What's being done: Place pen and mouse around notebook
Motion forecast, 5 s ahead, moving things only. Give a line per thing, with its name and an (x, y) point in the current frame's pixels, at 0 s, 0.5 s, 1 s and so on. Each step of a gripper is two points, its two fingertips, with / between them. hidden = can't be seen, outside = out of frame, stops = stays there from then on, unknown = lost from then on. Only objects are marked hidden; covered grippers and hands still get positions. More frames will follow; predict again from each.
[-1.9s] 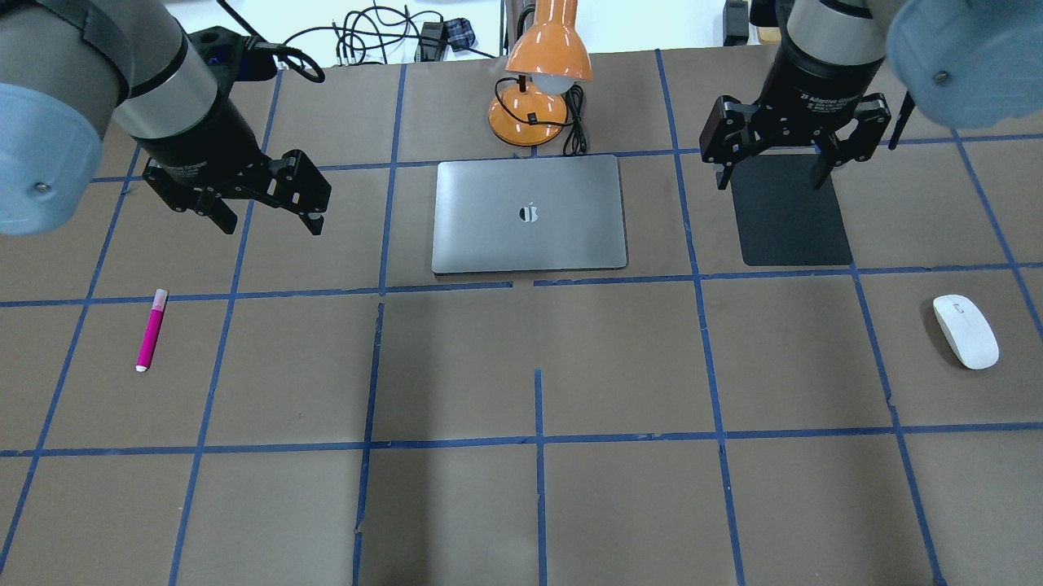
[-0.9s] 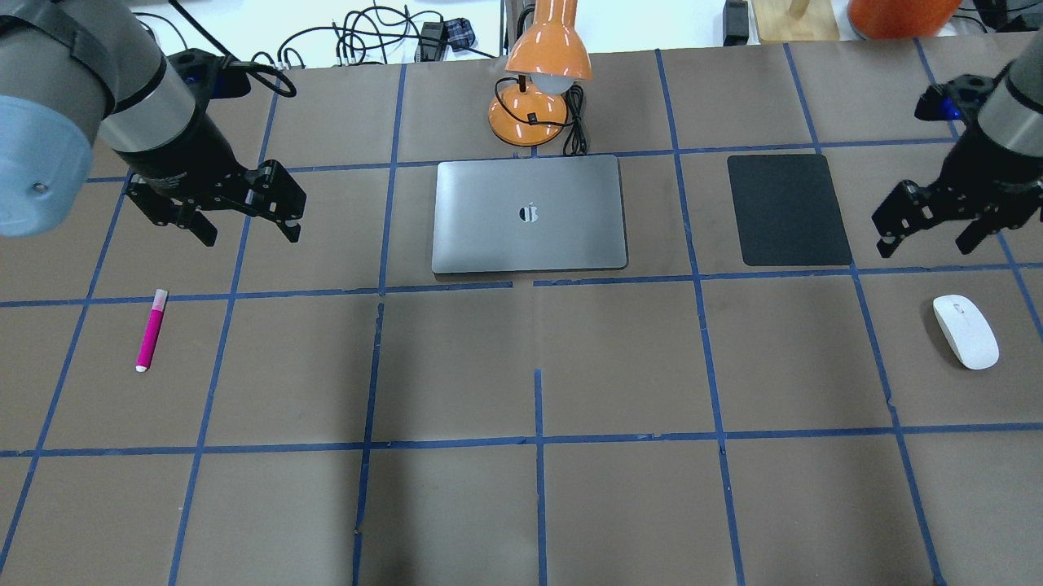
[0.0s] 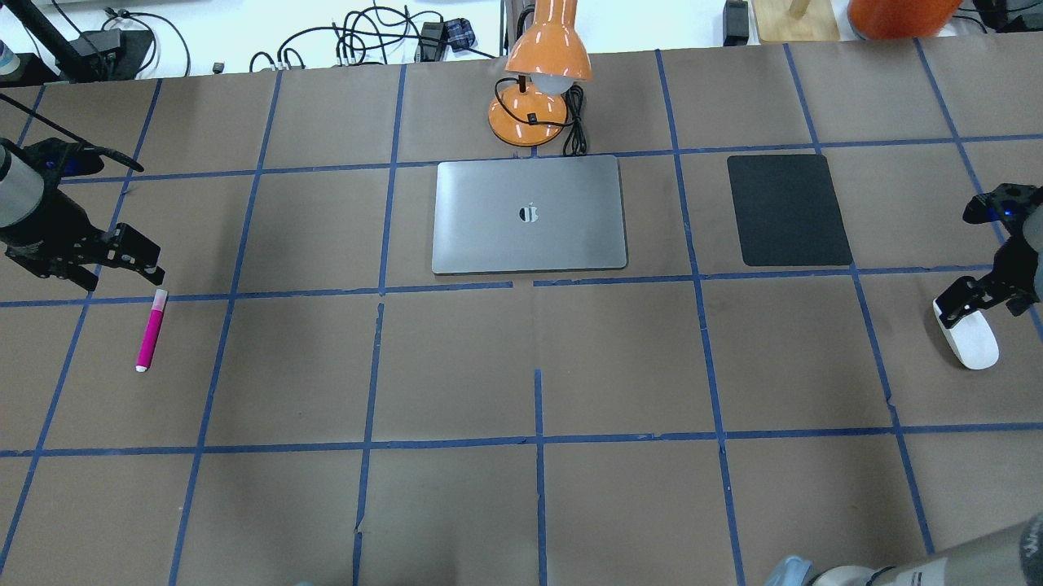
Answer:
pink marker pen: (152, 330) (152, 330) (152, 330) (152, 330) (159, 330) (150, 325) (162, 305) (192, 281) (272, 259) (341, 255) (436, 276)
white computer mouse: (965, 330) (965, 330) (965, 330) (976, 320) (973, 263) (867, 210) (826, 205) (801, 207) stops
robot's left gripper: (97, 288)/(158, 284) (99, 319)/(156, 316) (114, 323)/(167, 320) (135, 325)/(172, 324) (158, 321)/(176, 320) (152, 313)/(162, 313) (156, 291)/(167, 290) (199, 271)/(210, 268) (258, 255)/(267, 250) (358, 254)/(365, 247) (447, 283)/(453, 275)
robot's right gripper: (947, 320)/(1010, 308) (938, 330)/(997, 318) (936, 331)/(993, 320) (947, 328)/(986, 321) (957, 275)/(1000, 269) (845, 207)/(886, 205) (787, 195)/(824, 197) (774, 200)/(820, 203) (768, 165)/(827, 165) (746, 139)/(812, 133) (707, 127)/(787, 116)

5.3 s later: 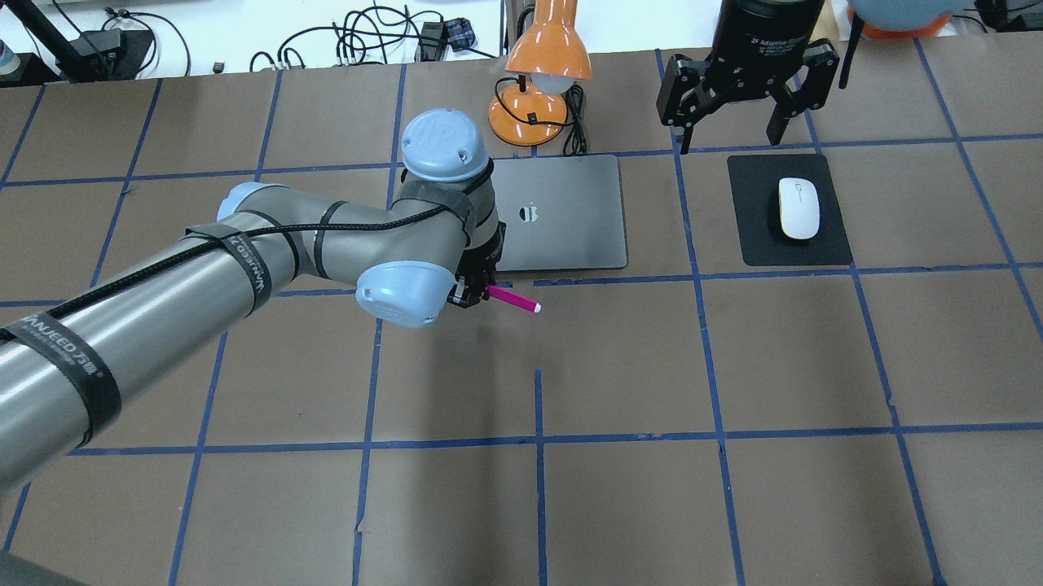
pink marker pen: (500, 295) (508, 304) (526, 324) (537, 341) stops
robot's left gripper: (479, 294)/(484, 285) (505, 313)/(508, 304) (518, 329)/(521, 320) (525, 346)/(527, 337) (521, 349)/(528, 328) (479, 319)/(517, 277) (396, 253)/(454, 228) (321, 193)/(393, 178) (286, 182)/(361, 173) (236, 186)/(312, 179) (210, 190)/(288, 181)
robot's right gripper: (688, 145)/(771, 136) (678, 147)/(762, 142) (712, 138)/(794, 131) (718, 140)/(800, 134) (718, 138)/(799, 132) (718, 137)/(799, 131) (718, 137)/(799, 131) (718, 137)/(799, 131) (709, 129)/(789, 125) (708, 135)/(787, 131) (717, 131)/(797, 125)

